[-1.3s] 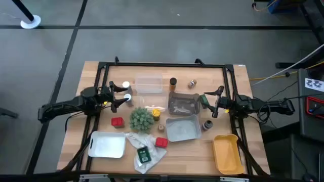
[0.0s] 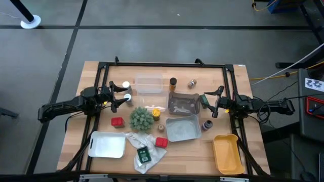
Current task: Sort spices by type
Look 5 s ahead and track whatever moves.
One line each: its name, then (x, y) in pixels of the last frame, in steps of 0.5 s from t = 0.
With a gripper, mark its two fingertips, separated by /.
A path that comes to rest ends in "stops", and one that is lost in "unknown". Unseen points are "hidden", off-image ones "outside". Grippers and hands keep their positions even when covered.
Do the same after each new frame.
robot's right gripper: (201, 103)/(204, 93) (201, 103)/(204, 93) (201, 102)/(203, 93) (205, 96)/(207, 88) (204, 90)/(208, 82) (194, 79)/(200, 72) (179, 78)/(184, 70) (170, 81)/(173, 74) (171, 82)/(174, 75) (171, 85)/(175, 77) (171, 87)/(174, 80)

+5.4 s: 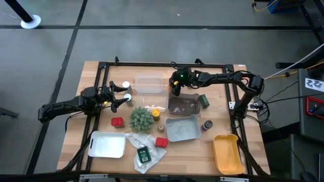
orange spice jar with black cap: (172, 84) (168, 77) (164, 73) (159, 77) (158, 81) stops
robot's left gripper: (128, 90)/(129, 99) (128, 90)/(129, 99) (128, 90)/(129, 99) (128, 90)/(129, 99) (128, 90)/(129, 99) (128, 90)/(129, 99) (126, 85)/(128, 93) (123, 80)/(127, 86) (123, 77)/(128, 82) (123, 80)/(130, 84) (124, 83)/(131, 87)
robot's right gripper: (170, 85)/(173, 79) (167, 78)/(169, 72) (162, 73)/(164, 66) (157, 80)/(159, 73) (157, 83)/(158, 77) (156, 83)/(158, 77) (156, 83)/(159, 75) (157, 81)/(160, 73) (160, 75)/(164, 65) (176, 66)/(181, 56) (189, 68)/(194, 58)

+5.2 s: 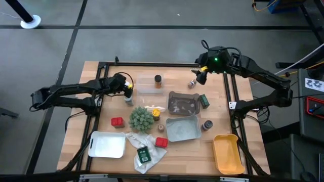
spice jar with white cap: (128, 88) (129, 84) (133, 81) (142, 90) (147, 96) (148, 97) (148, 97) (148, 97) hidden hidden hidden
robot's left gripper: (124, 84)/(131, 88) (126, 84)/(130, 87) (133, 74)/(137, 77) (143, 89)/(145, 94) (148, 92)/(150, 97) (148, 93)/(150, 99) (149, 91)/(151, 98) (153, 87)/(155, 95) (157, 101)/(157, 109) (160, 107)/(158, 116) (161, 109)/(160, 117)
robot's right gripper: (192, 71)/(198, 61) (197, 77)/(202, 68) (196, 86)/(202, 78) (196, 88)/(202, 81) (196, 88)/(202, 81) (196, 88)/(202, 81) (196, 88)/(202, 81) (196, 88)/(202, 81) stops

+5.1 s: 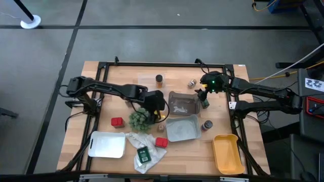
spice jar with yellow cap: (156, 115) (156, 115) (156, 115) (157, 115) (157, 115) (158, 114) (163, 110) (169, 103) (173, 103) (174, 106) (175, 106)
robot's left gripper: (161, 109)/(160, 118) (158, 106)/(157, 115) (158, 108)/(157, 116) (158, 109)/(157, 117) (158, 111)/(157, 119) (158, 110)/(157, 117) (164, 106)/(163, 113) (175, 94)/(174, 101) (177, 99)/(176, 106) (176, 101)/(174, 108) (178, 101)/(176, 109)

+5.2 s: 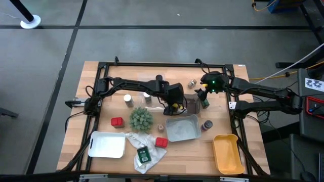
robot's left gripper: (178, 100)/(176, 109) (181, 97)/(179, 106) (175, 85)/(175, 94) (164, 79)/(165, 88) (156, 81)/(158, 90) stops
robot's right gripper: (195, 90)/(201, 83) (199, 89)/(205, 83) (200, 97)/(206, 90) (202, 103)/(209, 97) (202, 105)/(210, 99) (203, 107)/(212, 102) (204, 109)/(212, 104) (204, 110)/(212, 106) (204, 109)/(211, 104) (204, 108)/(211, 104) (203, 105)/(210, 101)

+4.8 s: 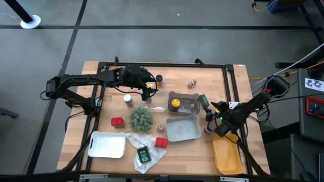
dark green spice tin: (204, 101) (204, 101) (205, 101) (202, 108) (200, 115) (197, 122) (192, 124) (188, 125) (185, 127) (186, 127) (187, 127)
robot's left gripper: (156, 82)/(158, 90) (156, 82)/(158, 90) (156, 82)/(158, 90) (156, 82)/(158, 90) (160, 82)/(161, 91) (175, 90)/(176, 100) (183, 104)/(183, 114) (183, 112)/(182, 122) (182, 115)/(181, 125) (179, 109)/(178, 119) (178, 106)/(177, 116)
robot's right gripper: (204, 106)/(211, 102) (203, 105)/(211, 102) (205, 104)/(209, 103) (209, 106)/(212, 104) (207, 110)/(211, 107) (201, 126)/(203, 122) (194, 127)/(197, 123) (189, 125)/(192, 122) (186, 122)/(189, 120) (190, 120)/(194, 117) (189, 124)/(192, 120)

